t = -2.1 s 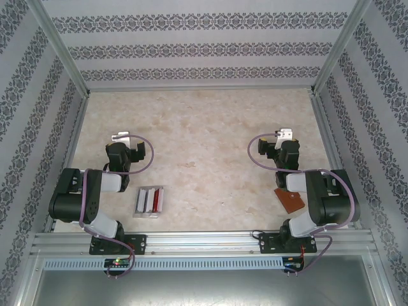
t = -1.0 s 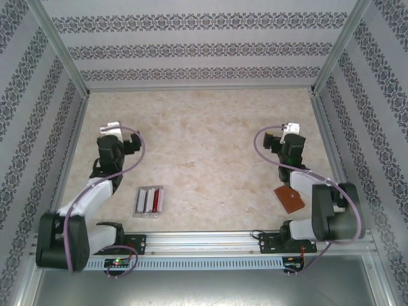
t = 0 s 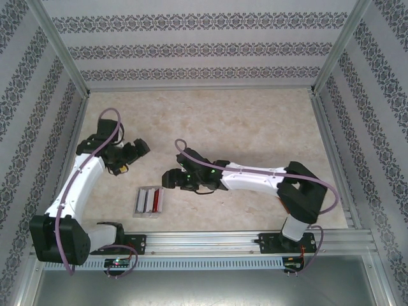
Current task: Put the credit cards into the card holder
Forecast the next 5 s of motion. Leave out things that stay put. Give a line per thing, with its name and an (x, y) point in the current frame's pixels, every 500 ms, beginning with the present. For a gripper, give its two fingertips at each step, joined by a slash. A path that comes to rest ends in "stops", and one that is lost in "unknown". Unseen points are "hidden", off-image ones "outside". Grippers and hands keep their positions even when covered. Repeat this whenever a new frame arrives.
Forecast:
clear plastic box of cards: (149, 201) (149, 201) (150, 203) (184, 175) (205, 156) (217, 145) (219, 143) stops
brown leather card holder: (289, 198) (289, 198) (289, 198) (289, 198) (289, 198) (289, 198) (289, 198) (273, 186) (265, 182) (249, 182) (214, 186)
robot's left gripper: (127, 166)/(146, 153) (118, 163)/(139, 151) (118, 165)/(138, 153) (119, 165)/(139, 153) (131, 166)/(150, 155) (136, 166)/(154, 155) (139, 167)/(157, 156) (139, 167)/(157, 157) (138, 168)/(156, 157) (143, 169)/(160, 159) (171, 188)/(186, 183)
robot's right gripper: (165, 183)/(178, 185) (156, 198)/(166, 198) (160, 198)/(163, 199) (183, 181)/(187, 182) (227, 144)/(230, 145) (240, 137)/(252, 142) (282, 177)/(294, 189) (245, 176)/(259, 183) (261, 164)/(273, 174) (242, 176)/(250, 178) (218, 177)/(228, 178)

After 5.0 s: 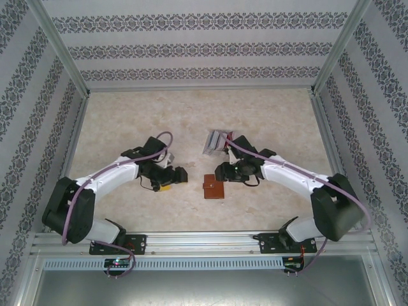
brown leather card holder: (214, 186) (214, 186) (212, 183) (210, 179) (208, 175) (210, 174) (211, 165) (215, 166) (215, 171) (212, 175) (212, 171)
robot's left gripper: (170, 188)/(186, 183) (194, 192)/(200, 191) (201, 192)/(204, 191) (190, 183)/(203, 182) (194, 172)/(203, 173) (201, 175)/(201, 175) (200, 166)/(200, 166) (208, 164)/(208, 164) (208, 168)/(208, 168) (205, 172)/(205, 172) (204, 170)/(205, 170)
robot's right gripper: (218, 177)/(228, 178) (216, 187)/(225, 191) (209, 187)/(215, 190) (211, 185)/(213, 185) (210, 186)/(211, 185) (209, 188)/(212, 183) (221, 173)/(228, 168) (214, 170)/(221, 166) (214, 174)/(216, 172) (203, 185)/(203, 185) (202, 190)/(206, 182)

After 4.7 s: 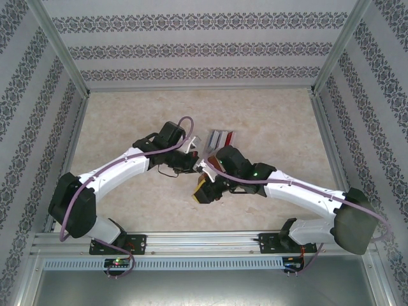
robot's left gripper: (204, 171)/(204, 171) (204, 169)/(205, 169) (205, 168)/(205, 168) (206, 166)/(206, 166) (207, 164)/(208, 164) (205, 171)/(205, 171) (178, 180)/(185, 177) (168, 181)/(178, 176) stops
robot's right gripper: (193, 197)/(196, 192) (212, 184)/(218, 176) (213, 186)/(220, 176) (213, 182)/(220, 174) (217, 178)/(217, 177) (214, 181)/(220, 174) (201, 179)/(214, 172) (194, 191)/(209, 182) (195, 190)/(211, 181) (197, 190)/(212, 182) (204, 184)/(205, 184)

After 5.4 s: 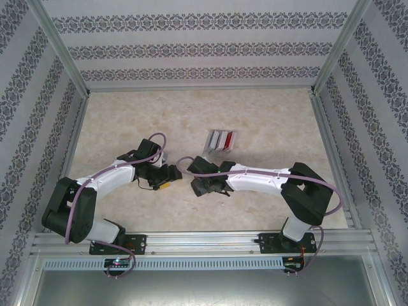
robot's left gripper: (170, 185)/(181, 179) (170, 184)/(182, 179) (175, 176)/(186, 170) (190, 167)/(201, 164) (200, 179)/(203, 179) (203, 188)/(207, 188) (185, 167)/(197, 170) (194, 177)/(200, 177) (195, 183)/(199, 183) (192, 182)/(200, 182) (186, 174)/(204, 180)
robot's right gripper: (198, 187)/(212, 181) (206, 185)/(211, 182) (212, 183)/(216, 180) (226, 174)/(237, 178) (218, 175)/(226, 180) (216, 172)/(217, 173) (212, 172)/(217, 175) (213, 176)/(218, 180) (214, 175)/(219, 178) stops

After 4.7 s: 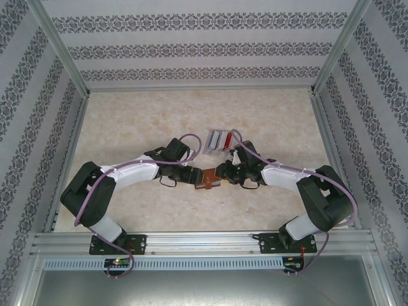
brown leather card holder: (207, 178) (204, 177) (203, 177) (203, 176) (203, 174) (203, 169) (202, 167) (202, 165) (201, 165) (201, 165) (204, 175)
robot's left gripper: (186, 177)/(200, 180) (186, 171)/(202, 181) (185, 168)/(198, 184) (191, 168)/(200, 188) (193, 169)/(199, 182) (192, 167)/(196, 176) (193, 167)/(193, 167) (181, 149)/(189, 156) (182, 154)/(192, 154) (180, 156)/(188, 155) (170, 158)/(178, 155)
robot's right gripper: (215, 175)/(220, 177) (213, 170)/(218, 173) (214, 170)/(217, 172) (216, 170)/(220, 174) (219, 170)/(222, 174) (220, 171)/(223, 175) (220, 174)/(224, 177) (214, 173)/(220, 178) (201, 163)/(211, 174) (196, 161)/(207, 165) (198, 170)/(198, 170)

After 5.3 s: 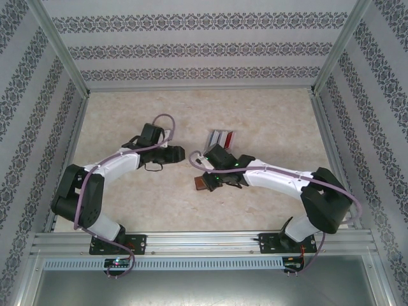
brown leather card holder: (207, 182) (232, 174) (248, 171) (248, 171) (243, 167) (231, 171) (217, 178) (222, 178) (187, 177) (198, 180) (208, 182)
robot's left gripper: (174, 158)/(184, 156) (201, 176)/(211, 181) (206, 167)/(217, 173) (204, 166)/(215, 172) (199, 168)/(210, 174) (194, 171)/(206, 180) (194, 177)/(204, 180) (194, 179)/(203, 180) (171, 175)/(181, 171) (158, 177)/(170, 172) (176, 180)/(188, 176)
robot's right gripper: (206, 180)/(207, 179) (254, 171)/(264, 173) (256, 174)/(262, 189) (252, 168)/(255, 183) (250, 176)/(250, 176) (227, 170)/(227, 171) (225, 175)/(226, 175) (236, 177)/(237, 177) (199, 172)/(200, 172) (214, 179)/(215, 180) (223, 186)/(224, 186)

